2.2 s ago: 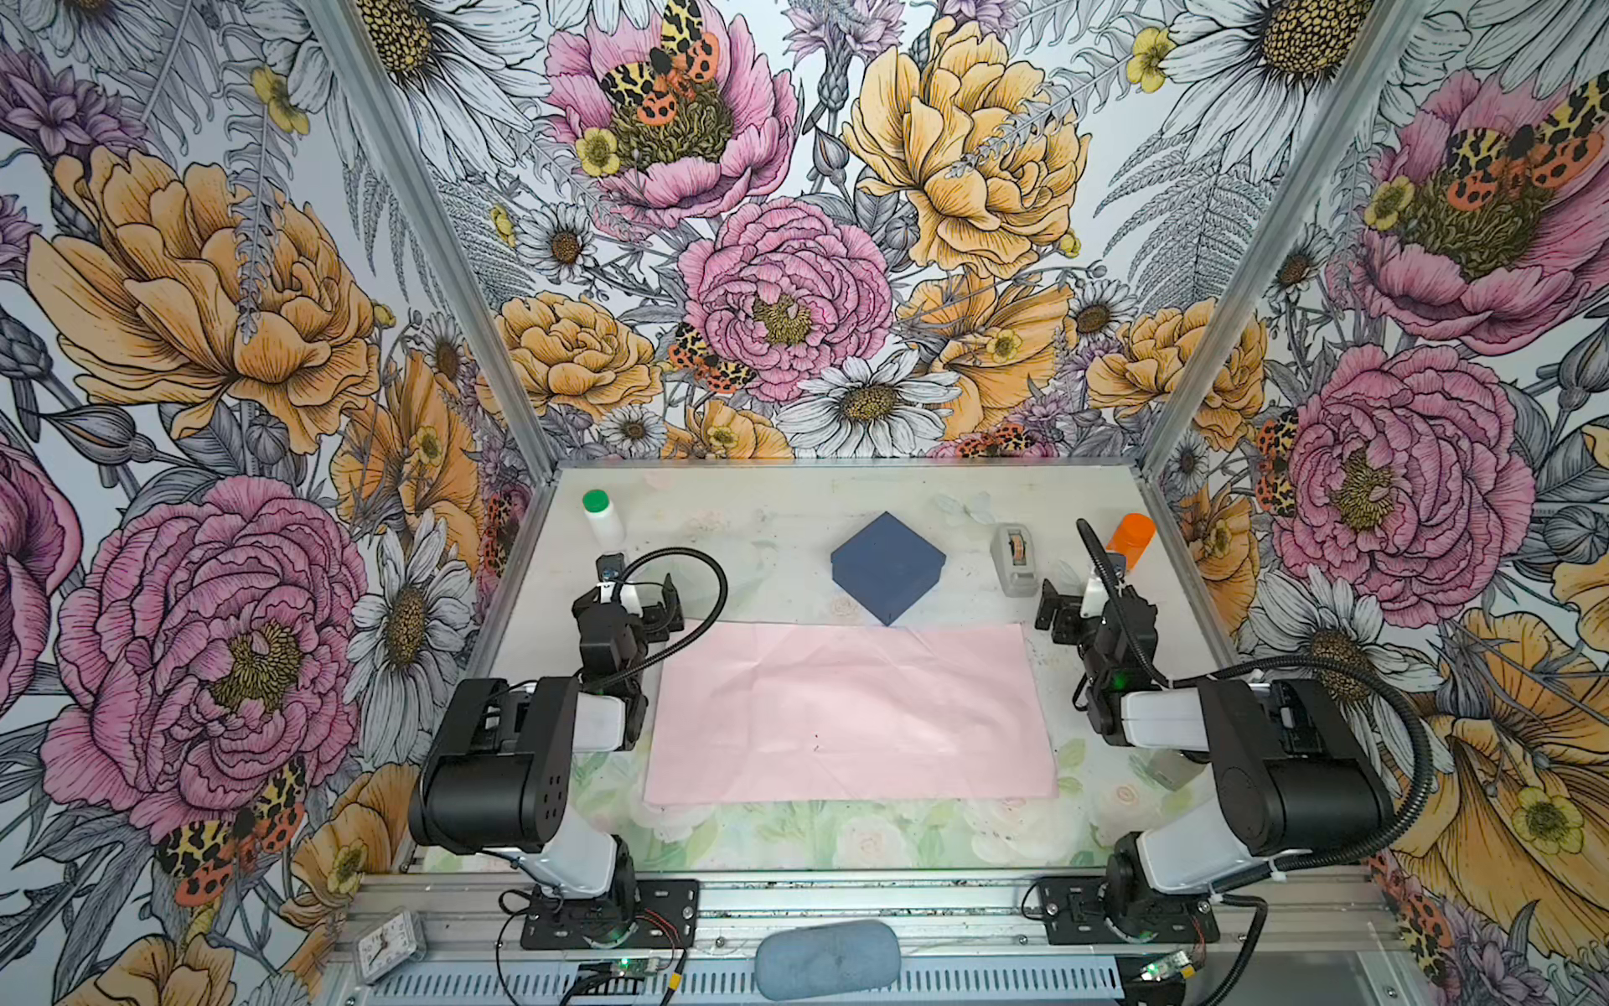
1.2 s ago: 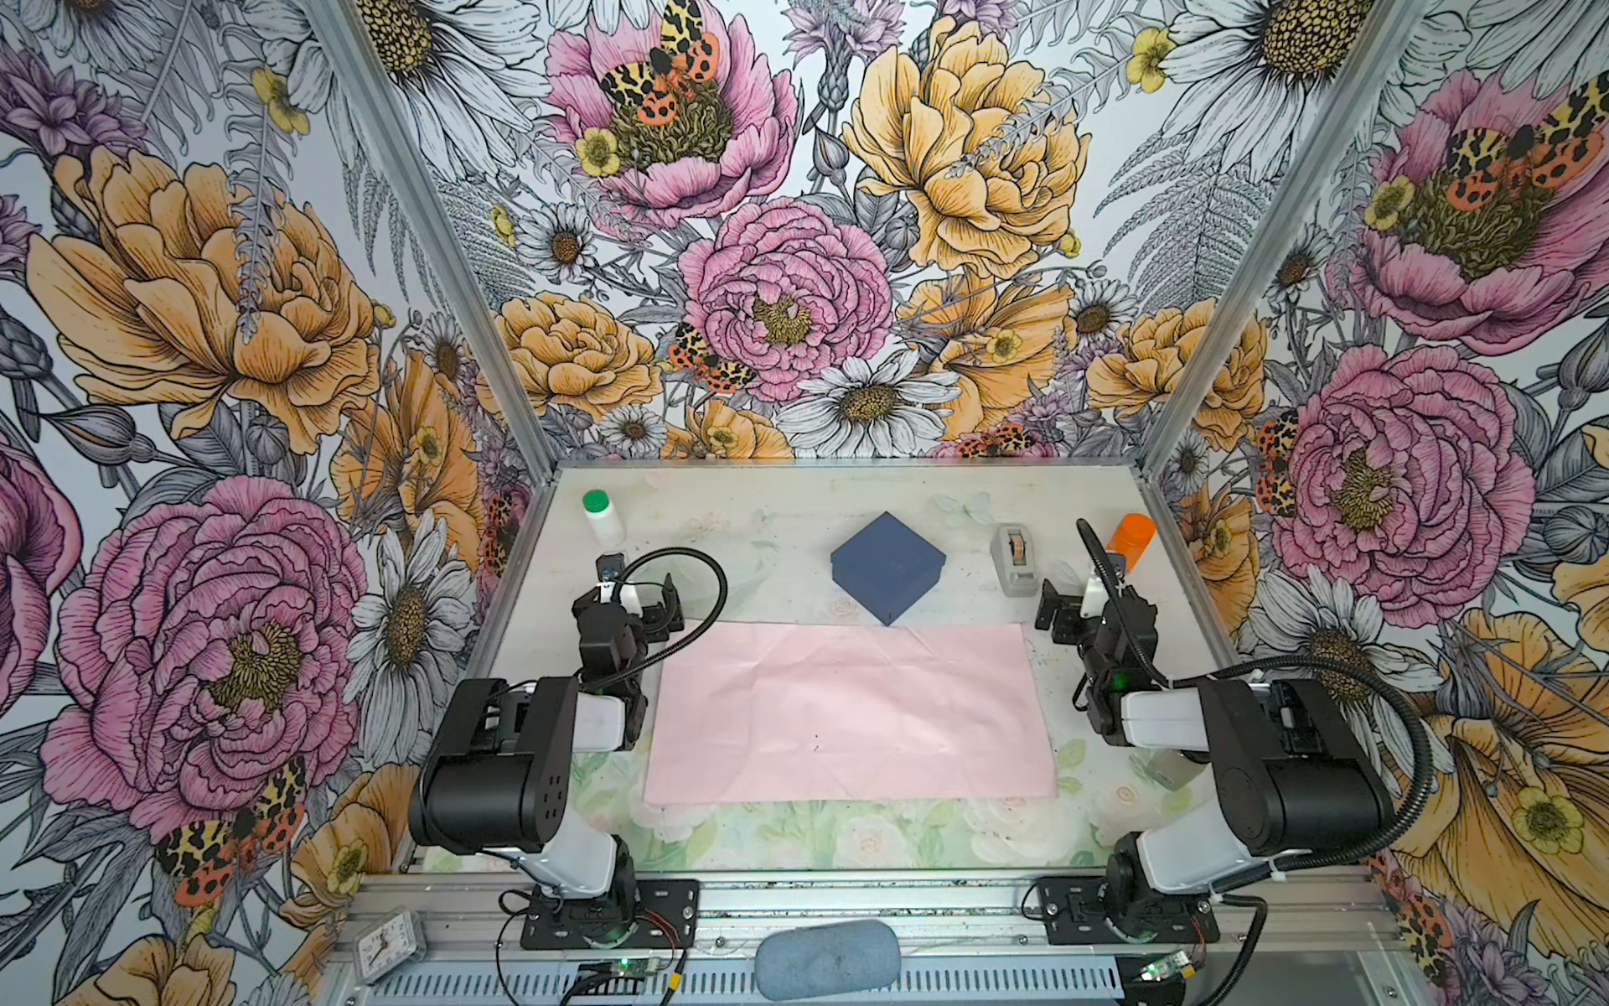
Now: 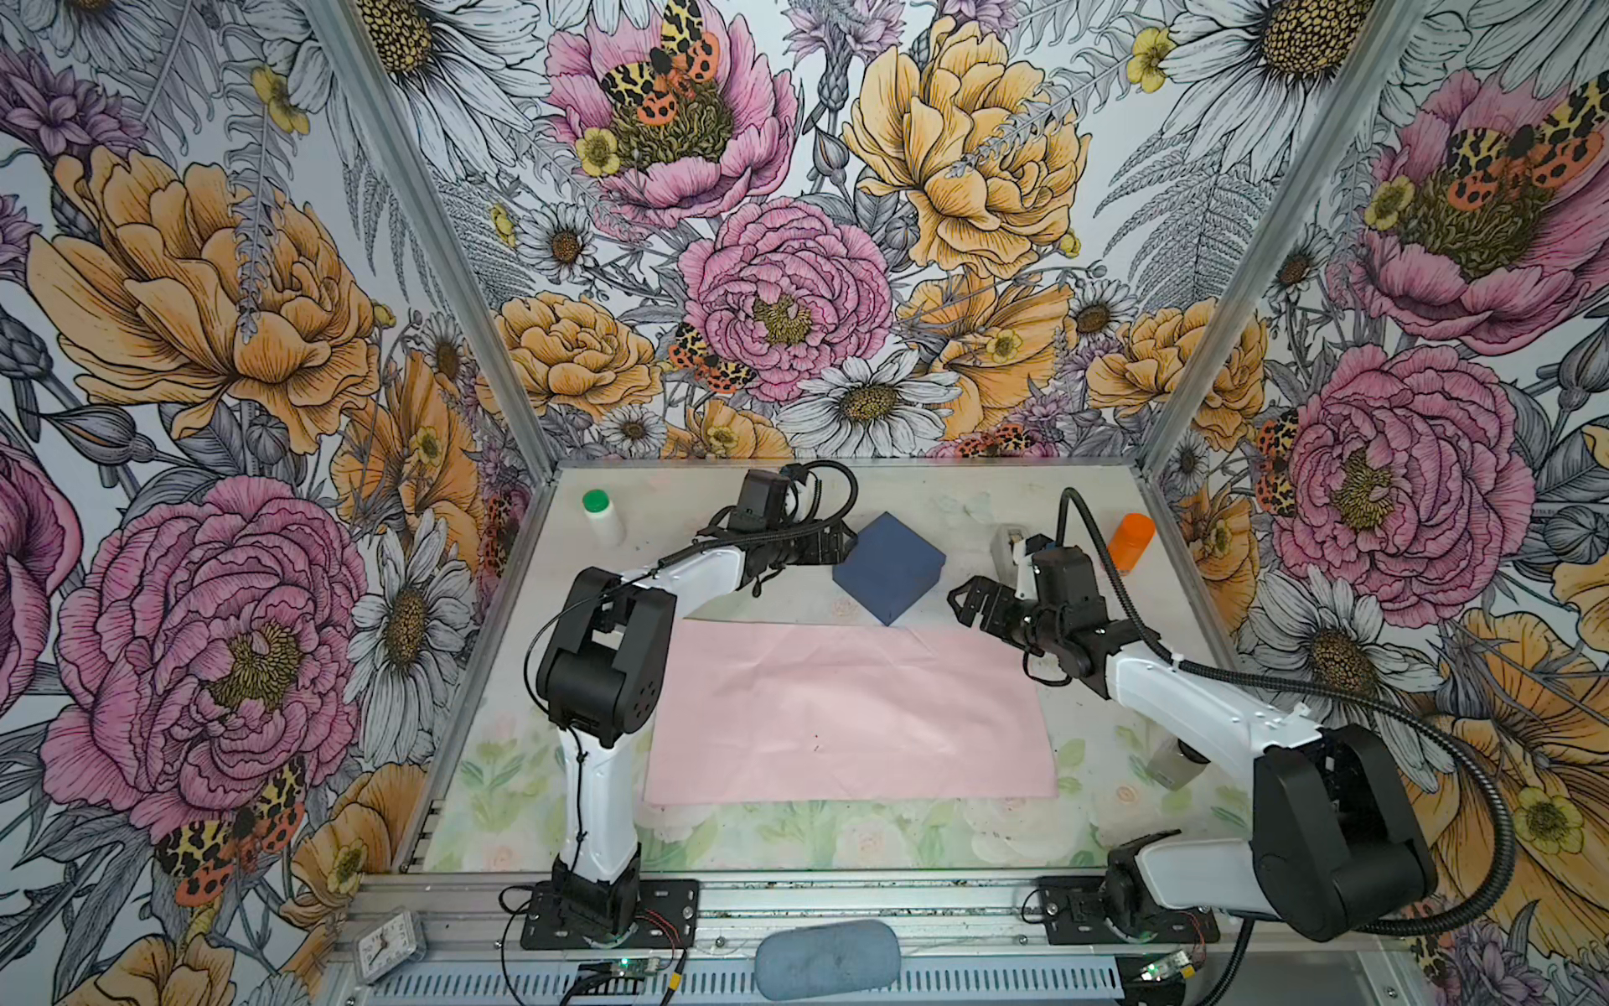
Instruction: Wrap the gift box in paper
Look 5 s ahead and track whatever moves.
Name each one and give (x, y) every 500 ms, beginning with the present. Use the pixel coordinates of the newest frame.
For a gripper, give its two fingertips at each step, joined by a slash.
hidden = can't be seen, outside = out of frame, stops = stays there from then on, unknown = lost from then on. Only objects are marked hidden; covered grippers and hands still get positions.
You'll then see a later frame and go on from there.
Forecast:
dark blue gift box: (888, 568) (888, 568) (888, 568) (888, 568) (884, 567) (881, 566) (878, 566) (874, 571) (872, 604) (868, 658) (860, 689)
robot's left gripper: (809, 539)/(854, 537) (768, 591)/(812, 578) (814, 540)/(852, 529) (840, 549)/(876, 540) (838, 573)/(876, 566) (838, 557)/(868, 548) (844, 557)/(865, 551) (836, 560)/(859, 553) (830, 605)/(855, 598) (823, 661)/(850, 656) (814, 686)/(842, 681)
robot's right gripper: (951, 595)/(1000, 617) (984, 659)/(1037, 687) (937, 599)/(975, 623) (901, 562)/(935, 586) (896, 529)/(932, 550) (901, 548)/(933, 563) (899, 554)/(916, 563) (892, 544)/(910, 551) (891, 588)/(910, 594) (887, 643)/(907, 650) (881, 678)/(902, 683)

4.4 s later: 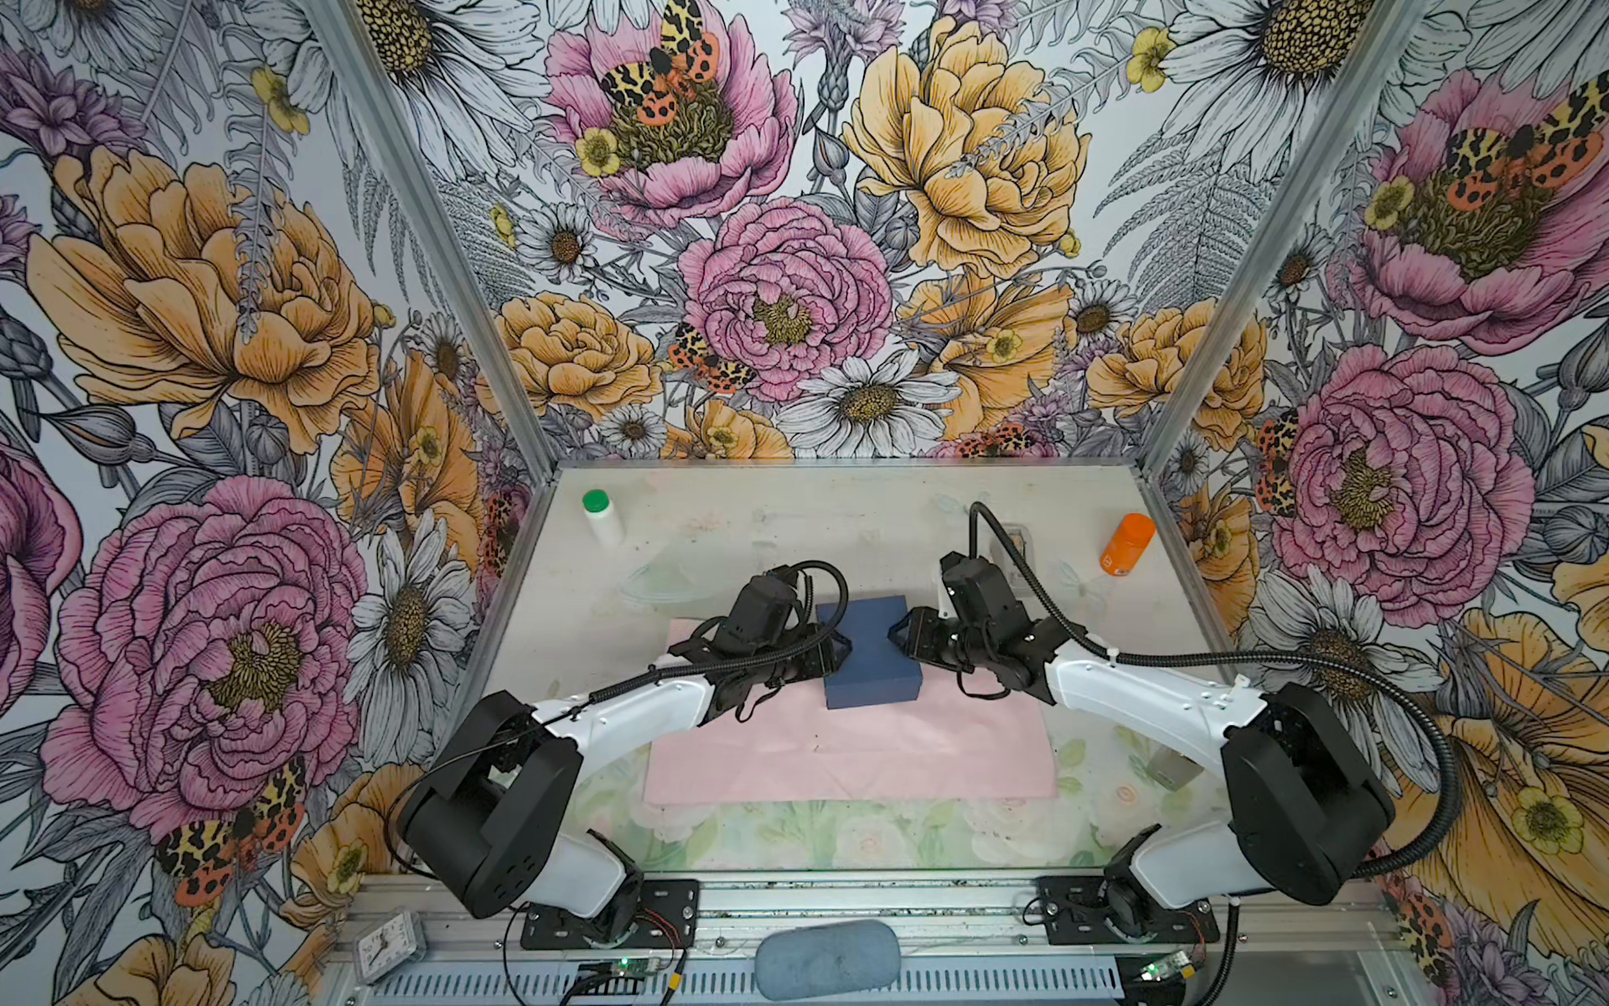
dark blue gift box: (870, 651) (860, 687) stops
robot's left gripper: (825, 652)/(852, 646) (814, 686)/(841, 680) (816, 693)/(843, 688) (808, 694)/(849, 685) (704, 663)/(749, 639) (679, 728)/(722, 696) (667, 696)/(707, 664) (730, 662)/(772, 644) (786, 671)/(838, 691) (783, 661)/(835, 678) (773, 659)/(824, 673)
robot's right gripper: (889, 634)/(909, 640) (880, 675)/(901, 681) (883, 683)/(904, 688) (874, 685)/(910, 694) (961, 661)/(999, 676) (951, 702)/(991, 713) (936, 666)/(973, 677) (977, 651)/(1018, 666) (1019, 717)/(1063, 744) (980, 703)/(1012, 727) (1004, 694)/(1042, 719)

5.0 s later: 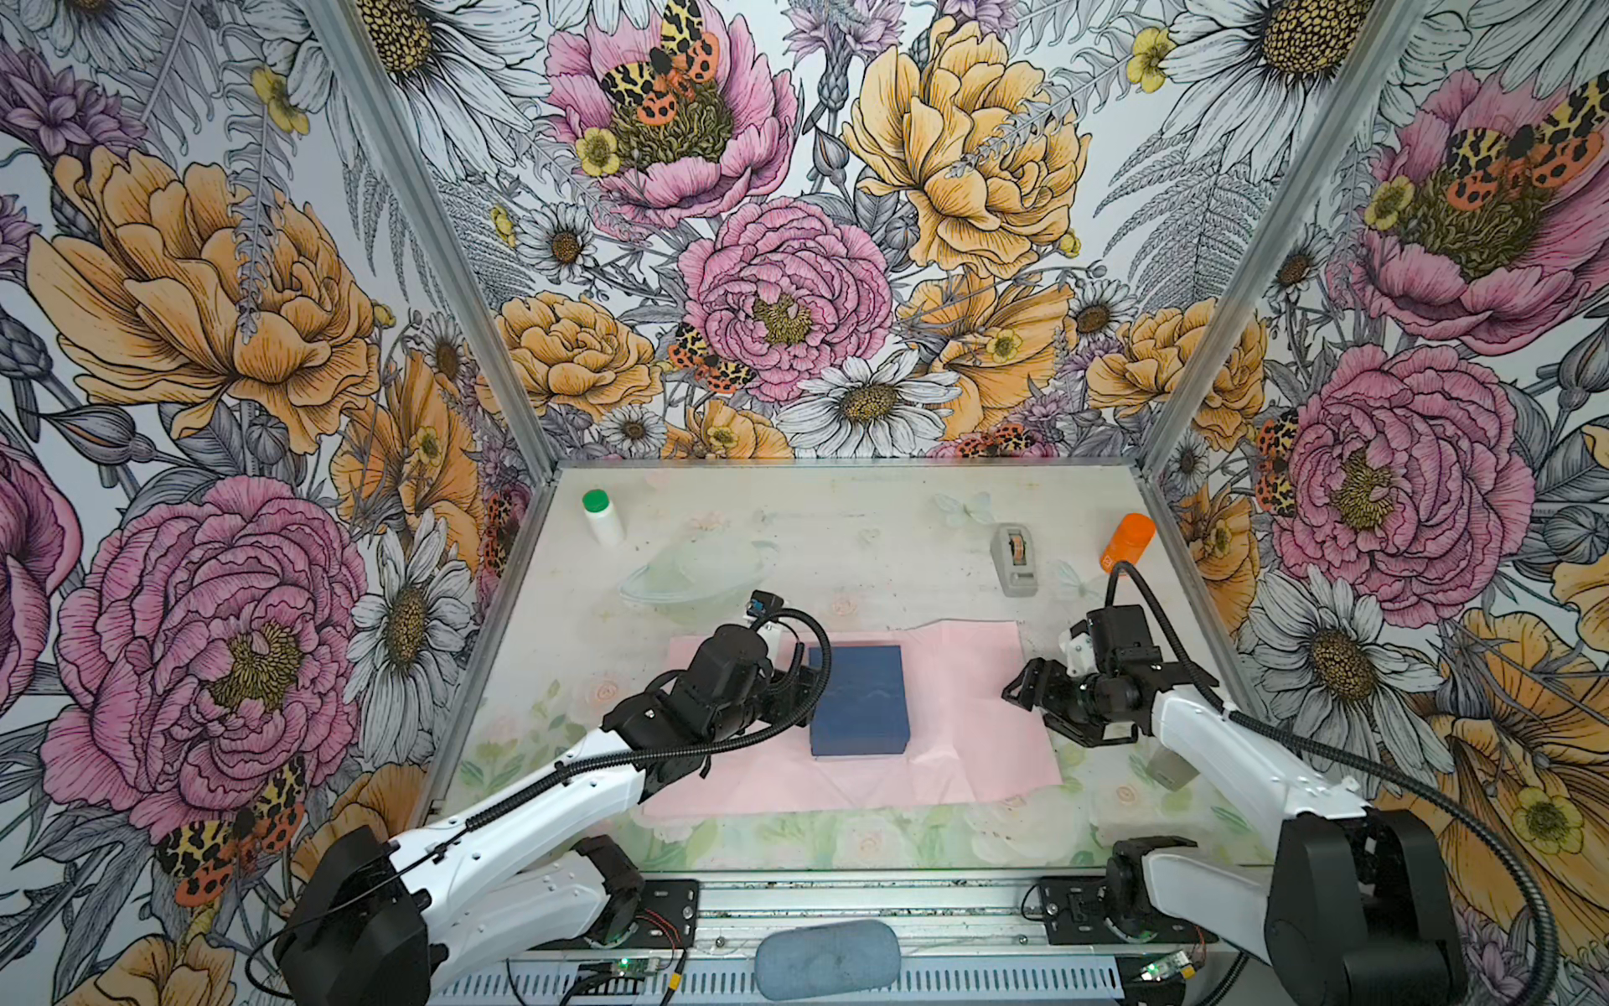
pink and purple wrapping paper: (850, 719) (847, 722) (847, 722) (846, 721) (844, 720) (842, 719) (828, 715) (796, 714) stops
robot's left gripper: (773, 659)/(824, 673) (766, 661)/(817, 673) (758, 662)/(809, 673) (750, 655)/(800, 664) (750, 655)/(800, 664) (731, 685)/(774, 676) (735, 679)/(777, 670) (730, 671)/(770, 659) (741, 663)/(776, 648) (758, 661)/(792, 645) (781, 671)/(805, 660)
robot's right gripper: (1004, 694)/(1042, 719) (1022, 747)/(1071, 774) (1005, 764)/(1053, 791) (979, 701)/(1015, 722) (989, 695)/(1012, 707) (1003, 683)/(1004, 683) (958, 669)/(958, 669) (878, 674)/(878, 674) (832, 700)/(833, 700) (813, 711)/(837, 707) (804, 711)/(835, 705)

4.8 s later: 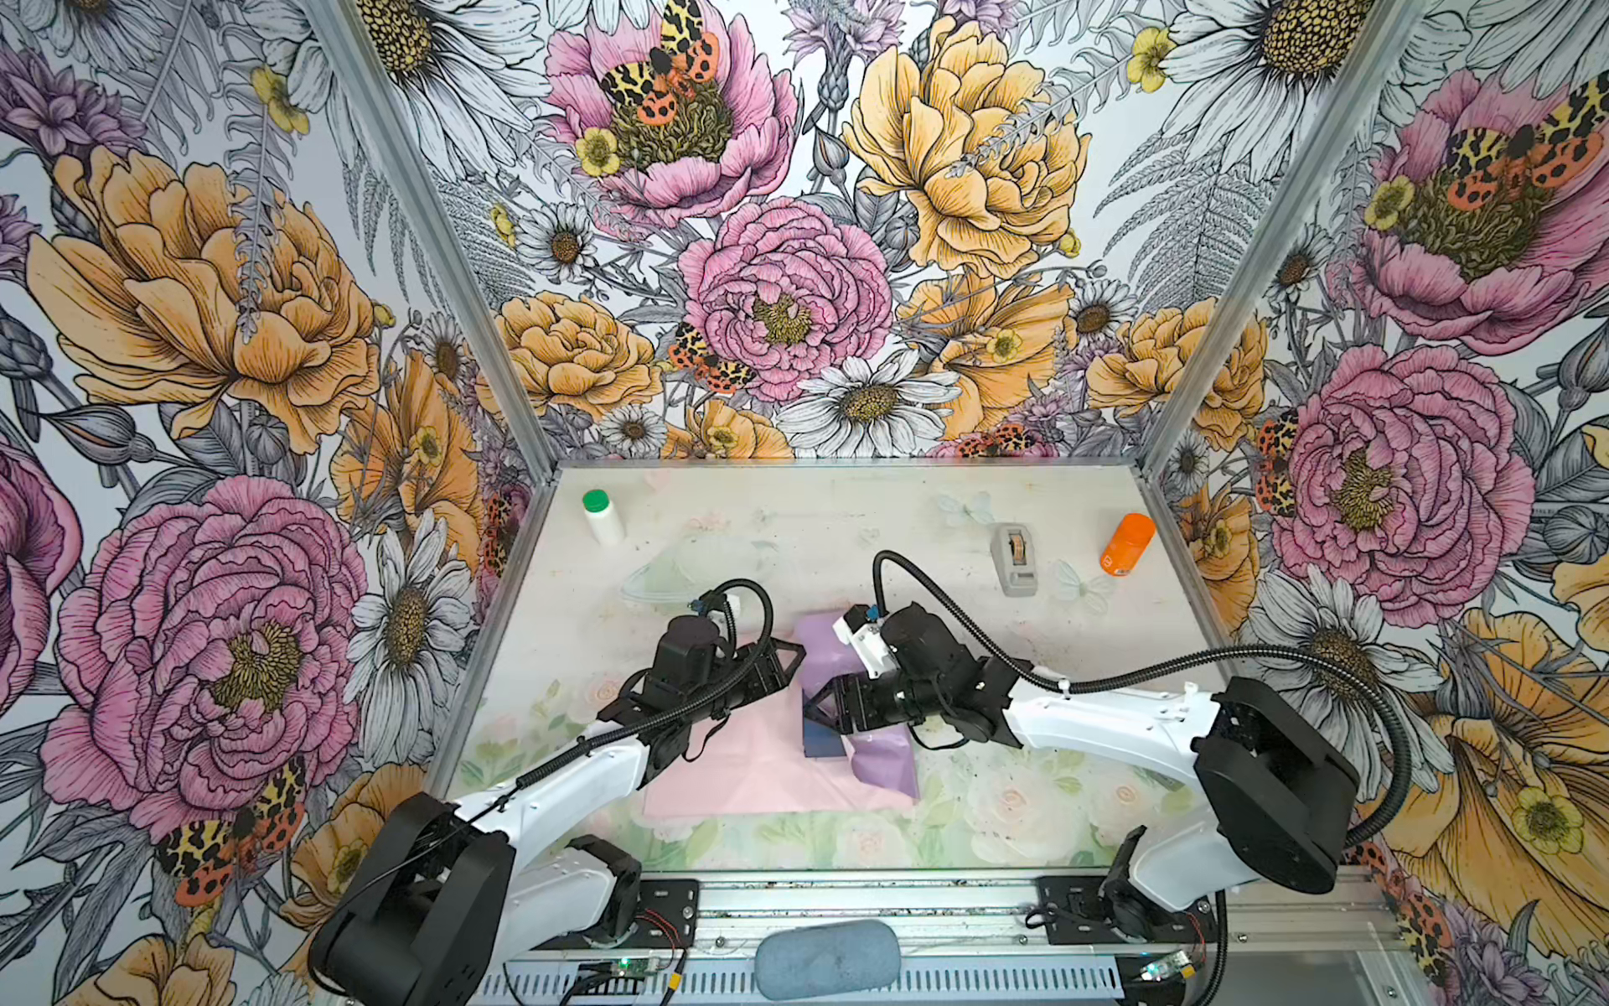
pink and purple wrapping paper: (784, 717) (784, 717) (784, 717) (784, 717) (784, 715) (788, 709) (804, 689) (814, 677) stops
robot's left gripper: (772, 666)/(803, 651) (790, 672)/(807, 665) (791, 672)/(808, 666) (790, 665)/(819, 654) (794, 694)/(820, 683) (808, 695)/(823, 689) (826, 670)/(838, 665) (837, 657)/(850, 652) (828, 662)/(847, 654) (718, 684)/(753, 659) (651, 773)/(679, 738)
robot's right gripper: (805, 712)/(835, 706) (818, 703)/(852, 696) (884, 699)/(926, 698) (868, 704)/(909, 709) (859, 708)/(900, 716) (870, 695)/(910, 704) (885, 677)/(916, 684) (917, 640)/(959, 651) (905, 660)/(935, 666) stops

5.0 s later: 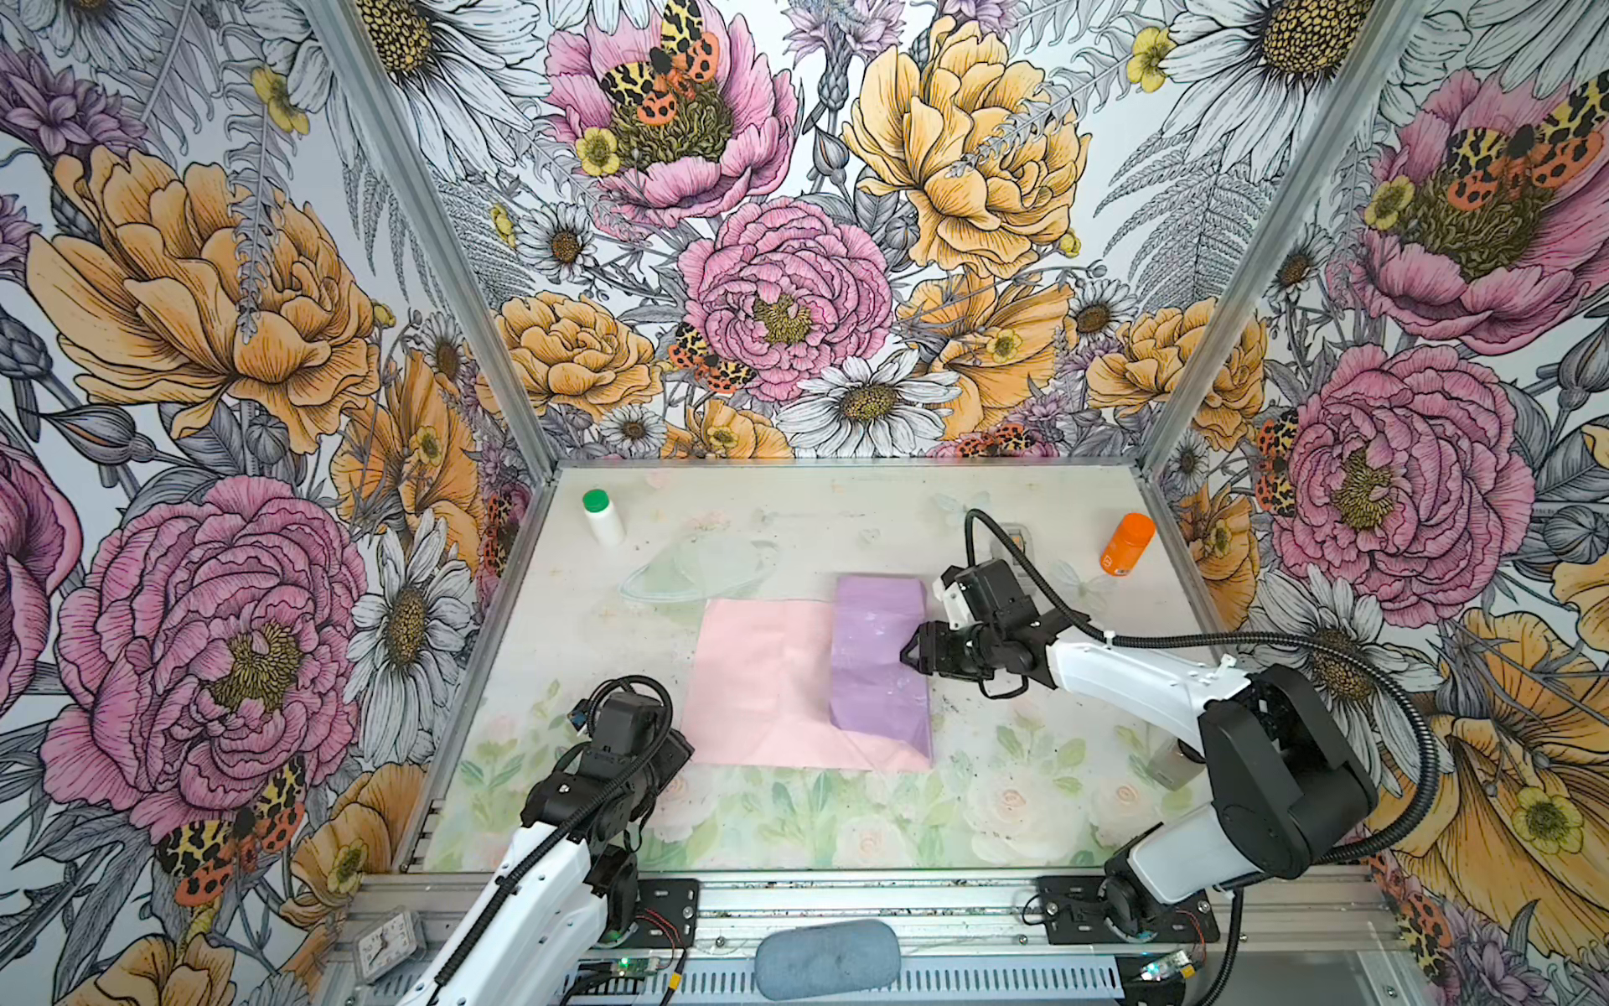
pink and purple wrapping paper: (814, 677) (814, 677) (816, 676) (819, 675) (836, 670) (858, 665) stops
robot's left gripper: (651, 773)/(679, 738) (684, 757)/(704, 729) (688, 752)/(697, 739) (696, 736)/(697, 735) (765, 697)/(766, 697) (861, 683)/(862, 684) (875, 733)/(876, 734) (852, 721)/(852, 722) (879, 717)/(880, 718) (887, 734)/(888, 735) (888, 737)/(889, 738)

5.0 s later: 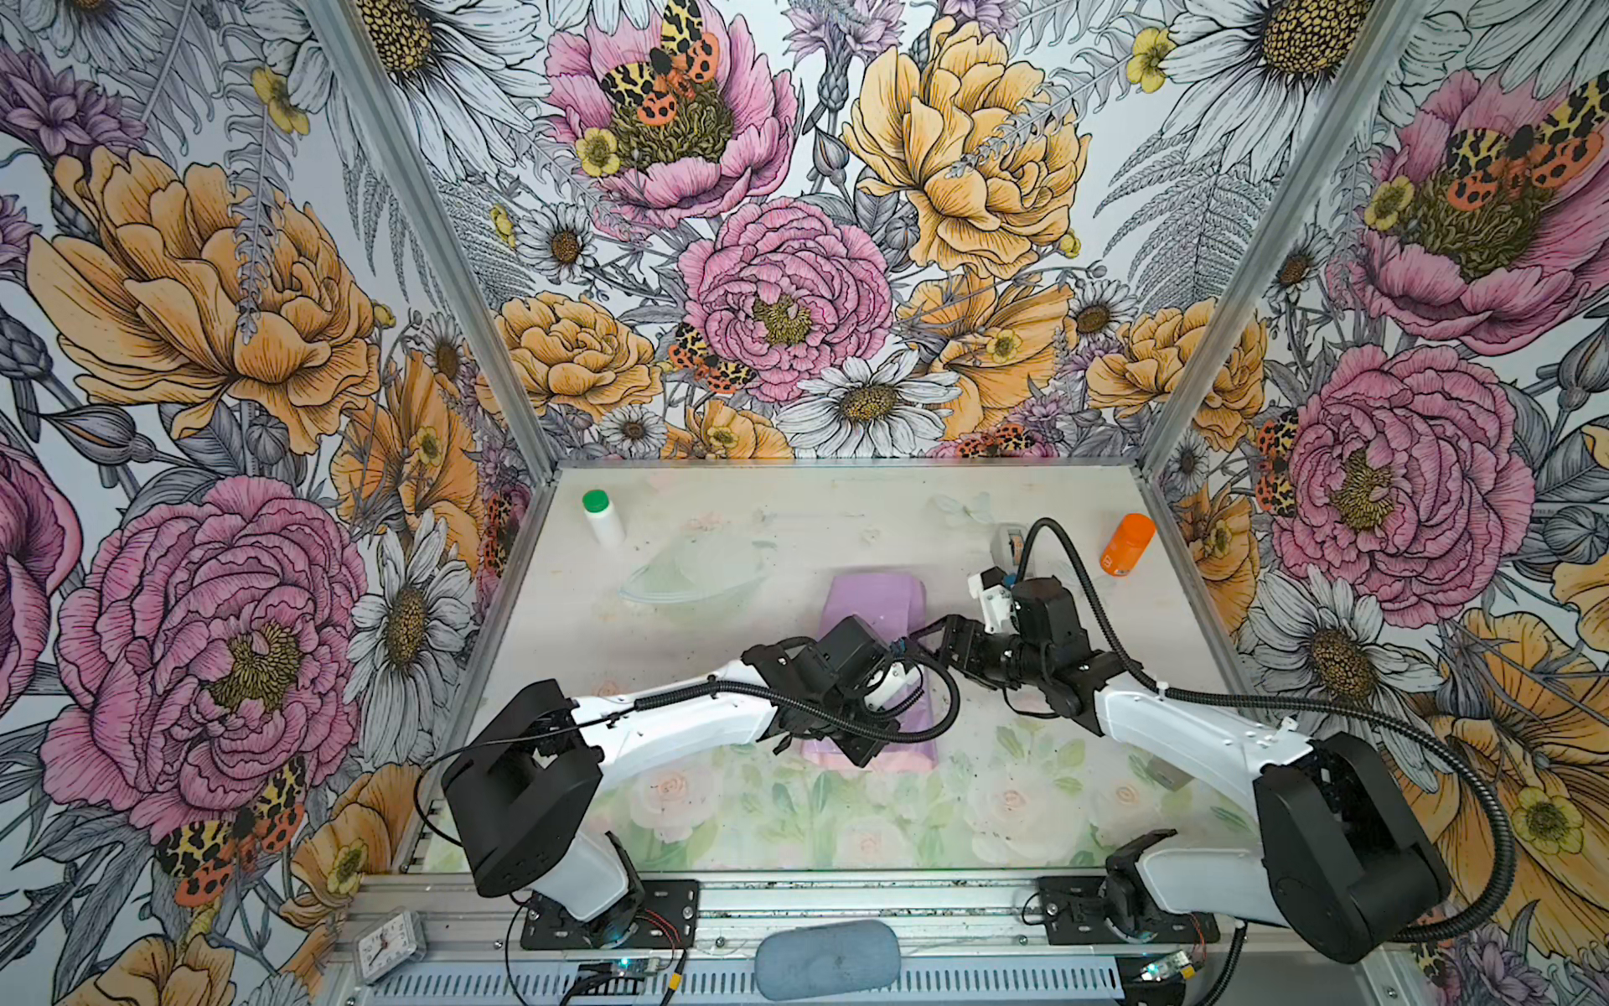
robot's left gripper: (888, 737)/(889, 738) (893, 738)/(894, 739) (892, 727)/(904, 740) (781, 634)/(820, 633) (801, 658)/(838, 650) (824, 657)/(860, 651) (820, 657)/(857, 649) (816, 656)/(847, 648) (818, 659)/(844, 652) (819, 658)/(843, 653) (789, 636)/(811, 630)
robot's right gripper: (911, 638)/(942, 654) (910, 645)/(942, 661) (909, 655)/(931, 663) (907, 655)/(930, 662) (906, 655)/(928, 662) (896, 643)/(927, 653) (904, 645)/(927, 650) (914, 649)/(928, 653) (909, 640)/(943, 647) (905, 651)/(920, 654) (886, 643)/(899, 645)

